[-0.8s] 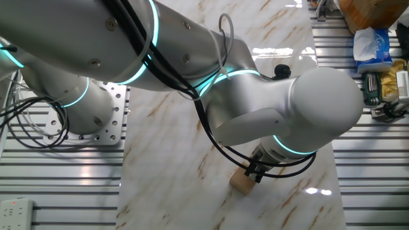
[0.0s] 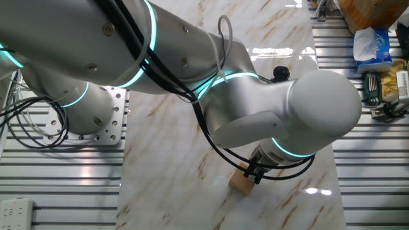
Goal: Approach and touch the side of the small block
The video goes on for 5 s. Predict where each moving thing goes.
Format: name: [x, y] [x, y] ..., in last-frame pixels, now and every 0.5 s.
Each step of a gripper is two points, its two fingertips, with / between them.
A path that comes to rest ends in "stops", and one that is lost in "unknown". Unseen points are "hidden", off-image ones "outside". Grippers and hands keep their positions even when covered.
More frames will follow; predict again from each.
gripper: [253, 167]/[253, 167] [252, 168]/[252, 168] [251, 168]/[251, 168] [252, 167]/[252, 167] [253, 166]/[253, 166] [253, 165]/[253, 165] [257, 156]/[257, 156] [257, 149]/[257, 149] [253, 141]/[253, 141] [252, 138]/[252, 138] [251, 137]/[251, 137]

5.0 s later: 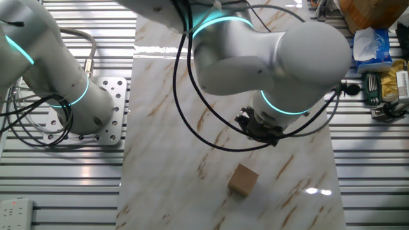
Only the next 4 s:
gripper: [251, 137]/[251, 137] [250, 135]/[250, 135] [248, 133]/[248, 133] [244, 126]/[244, 126] [233, 113]/[233, 113] [225, 100]/[225, 100] [226, 100]/[226, 100] stops

